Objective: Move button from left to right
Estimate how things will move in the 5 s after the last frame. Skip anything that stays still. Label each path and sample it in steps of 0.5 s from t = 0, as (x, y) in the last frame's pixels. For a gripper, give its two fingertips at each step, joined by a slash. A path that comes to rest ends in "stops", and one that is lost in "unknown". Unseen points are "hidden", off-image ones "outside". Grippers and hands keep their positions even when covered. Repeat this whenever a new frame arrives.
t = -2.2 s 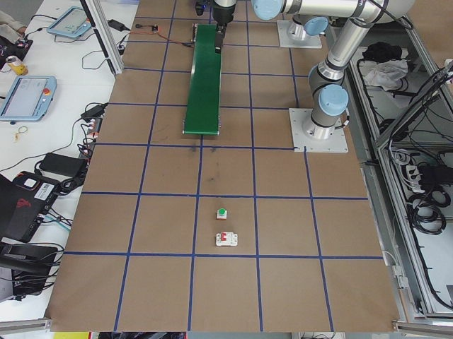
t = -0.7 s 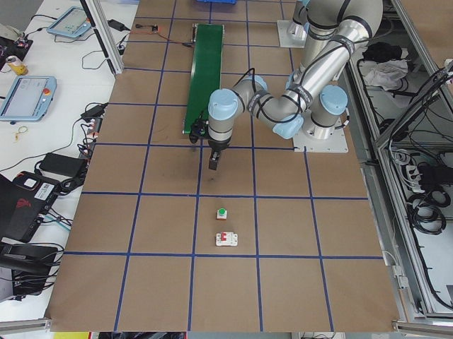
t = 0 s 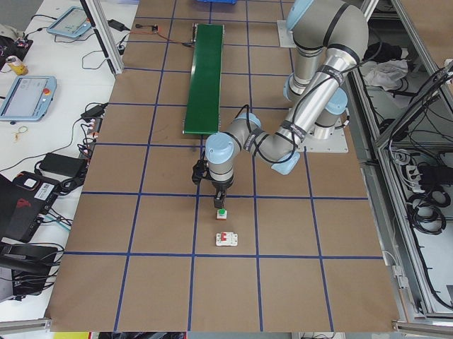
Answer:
green push button: (222, 214) (222, 214) (222, 214) (222, 214) (222, 214) (218, 206) (214, 196) (203, 157) (193, 123) stops
robot's left gripper: (220, 206)/(226, 186) (220, 214)/(223, 194) (221, 219)/(224, 198) (220, 222)/(222, 201) (221, 217)/(222, 207) (221, 212)/(221, 212) (215, 201)/(215, 201) (199, 155)/(199, 155) (192, 118)/(192, 118) (192, 111)/(192, 111) (192, 117)/(192, 117)

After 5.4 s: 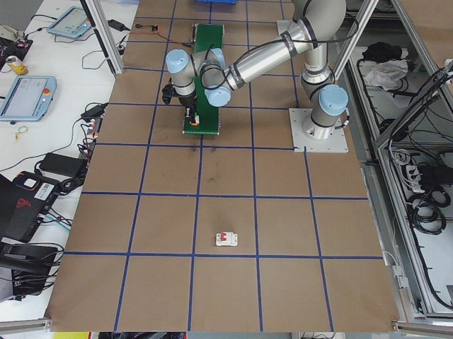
green push button: (195, 119) (195, 111) (196, 103) (196, 94) (197, 87) (199, 80) (199, 74) (200, 67) (200, 61) (201, 56) (202, 50)
robot's left gripper: (192, 124)/(195, 109) (194, 113)/(196, 98) (200, 81)/(203, 67) (201, 76)/(206, 63) (204, 75)/(209, 62) (204, 75)/(210, 61) (205, 75)/(211, 61) (206, 75)/(211, 61) (206, 76)/(211, 63) stops
robot's right gripper: outside (217, 1)/outside (217, 2)/outside (206, 9)/outside (201, 15)/(200, 5) (204, 26)/(204, 17) (205, 31)/(204, 23) (203, 31)/(203, 24) (203, 31)/(203, 24) (201, 30)/(202, 23) (199, 29)/(200, 22)

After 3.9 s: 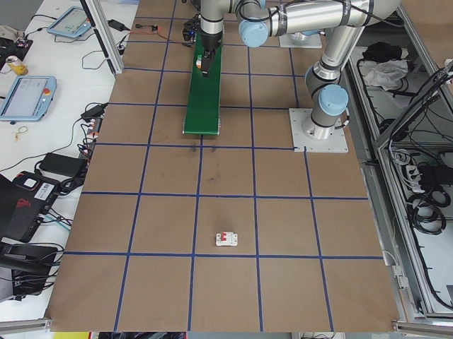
green push button: (200, 62) (201, 57) (201, 51) (202, 46) (202, 40) (201, 33) (197, 23) (194, 13) (192, 8) hidden hidden
robot's left gripper: (206, 76)/(211, 62) (207, 78)/(212, 65) (207, 79)/(213, 66) (207, 79)/(212, 66) (209, 78)/(215, 65) (214, 76)/(219, 63) (216, 74)/(221, 61) (222, 72)/(227, 59) (225, 73)/(230, 59) stops
robot's right gripper: (203, 31)/(204, 24) (201, 30)/(202, 23) (199, 29)/(200, 22) (197, 32)/(200, 25) (197, 40)/(200, 34) (200, 41)/(201, 35) (203, 35)/(203, 33) (194, 21)/(194, 20) (190, 3)/(190, 2) outside outside

